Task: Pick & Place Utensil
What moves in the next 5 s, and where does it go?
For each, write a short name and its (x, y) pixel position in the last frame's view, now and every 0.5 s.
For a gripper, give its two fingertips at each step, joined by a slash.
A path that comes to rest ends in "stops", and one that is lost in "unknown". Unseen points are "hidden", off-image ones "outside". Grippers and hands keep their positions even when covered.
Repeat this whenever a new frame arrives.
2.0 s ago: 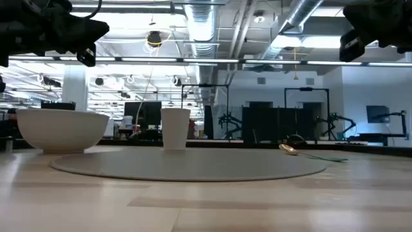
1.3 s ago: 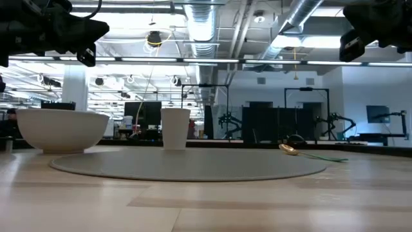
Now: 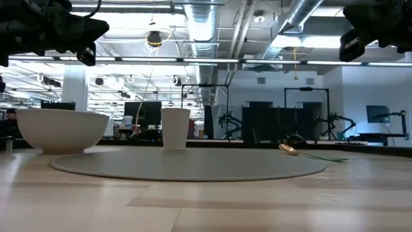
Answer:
robot's left gripper: (108, 27)/(107, 26) (108, 27)/(107, 26) (108, 27)/(107, 26) (108, 27)/(107, 26) (108, 27)/(107, 26) (108, 26)/(107, 25) (113, 32)/(113, 30) (119, 45)/(118, 43) (124, 61)/(121, 55) (130, 33)/(127, 27) (115, 85)/(114, 81)

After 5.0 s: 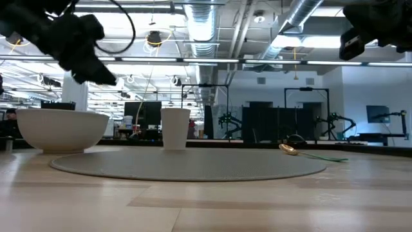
white bowl: (63, 131) (63, 131) (71, 131) (109, 123) (155, 113) (184, 111) (189, 121) (184, 130) stops
robot's left gripper: (115, 85)/(114, 81) (84, 107)/(82, 101) (80, 125)/(78, 123) (117, 73)/(117, 72) (163, 80)/(162, 79) (158, 98)/(156, 97) (178, 91)/(168, 87) (180, 21)/(162, 5) (136, 15)/outside (118, 55)/(108, 42) (120, 48)/(110, 34)
robot's right gripper: (345, 10)/(345, 10) outside outside outside outside outside outside outside outside (267, 18)/(268, 22) (294, 94)/(296, 96)

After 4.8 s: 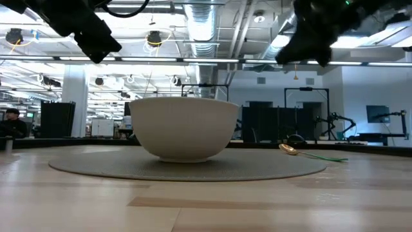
gold spoon with green handle: (312, 155) (312, 155) (312, 155) (313, 155) (284, 117) (254, 79) (228, 54) (217, 77) (219, 89) (221, 103) (218, 119)
robot's left gripper: (120, 48)/(110, 35) (120, 48)/(110, 34) (120, 48)/(110, 34) (120, 48)/(110, 34) (120, 48)/(110, 34) (121, 47)/(111, 33) (121, 46)/(111, 32) (144, 59)/(138, 50) (147, 98)/(147, 98) (146, 108)/(146, 108) (147, 107)/(147, 106)
robot's right gripper: (276, 63)/(278, 67) (308, 134)/(312, 134) (305, 145)/(310, 145) (308, 162)/(312, 161) (308, 141)/(308, 141) (243, 50)/(243, 50) (227, 50)/(227, 50) (223, 76)/(223, 76) (227, 96)/(227, 96) (223, 96)/(223, 96) (222, 95)/(222, 97)

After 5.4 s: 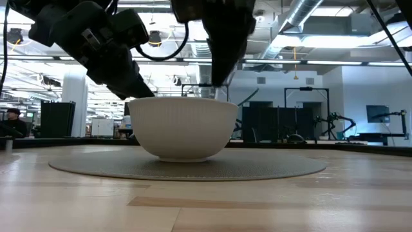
silver fork with pink handle: hidden hidden hidden hidden hidden hidden hidden hidden hidden (10, 163) (39, 156)
robot's left gripper: (153, 99)/(153, 99) (155, 36)/(155, 36) outside outside outside outside outside outside outside outside (44, 149)/(40, 150)
robot's right gripper: (218, 83)/(219, 85) (248, 49)/(245, 53) outside (244, 20)/(242, 23) (242, 23)/(239, 25) (234, 14)/(232, 15) (228, 14)/(226, 14) stops

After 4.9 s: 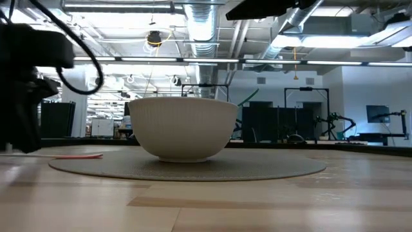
white bowl: (183, 130) (183, 130) (183, 130) (184, 130) (188, 130) (191, 130) stops
gold spoon with green handle: (218, 119) (218, 119) (218, 119) (218, 119) (222, 119) (225, 119) stops
silver fork with pink handle: (39, 156) (39, 156) (37, 155) (38, 155) (39, 155) (43, 156) (46, 156) (46, 156) (53, 134) (72, 78) (119, 27)
round gray placemat: (187, 164) (187, 164) (187, 164) (188, 164) (192, 164) (195, 164) stops
robot's left gripper: (35, 150)/(30, 151) (40, 153)/(37, 154) (39, 151)/(36, 152) (36, 148)/(32, 149) (34, 154)/(30, 155) (36, 162)/(36, 162) (60, 104)/(60, 104) (40, 144)/(35, 142) (38, 164)/(36, 164) (69, 83)/(69, 82) (143, 2)/(143, 2)
robot's right gripper: (228, 16)/(227, 17) (228, 16)/(227, 17) (228, 16)/(227, 17) (228, 16)/(227, 17) (231, 21)/(229, 22) (231, 21)/(229, 22) (242, 43)/(241, 44) (245, 44)/(243, 46) stops

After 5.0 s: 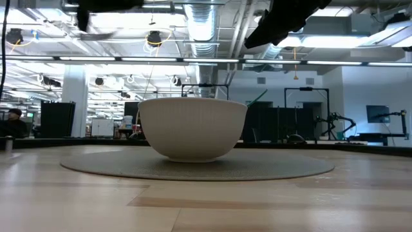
silver fork with pink handle: (119, 27) (184, 64) (194, 82) (201, 97) (200, 106) (200, 108) (203, 108) (207, 112) (212, 117) (217, 119) (220, 121)
robot's left gripper: (143, 2)/(143, 2) (202, 49)/(202, 48) (218, 69)/(219, 68) (217, 85)/(217, 85) (213, 94)/(214, 93) (212, 98)/(212, 98) (215, 100)/(216, 99) (216, 101)/(220, 98) (215, 95)/(219, 90) (199, 72)/(202, 67) (179, 34)/(180, 30)
robot's right gripper: (247, 44)/(246, 46) (258, 57)/(256, 59) (254, 101)/(253, 101) (246, 98)/(244, 101) (240, 108)/(238, 110) (235, 120)/(232, 122) (232, 116)/(229, 118) (233, 117)/(230, 118) (247, 113)/(245, 115) (268, 120)/(266, 123) (274, 81)/(272, 85)

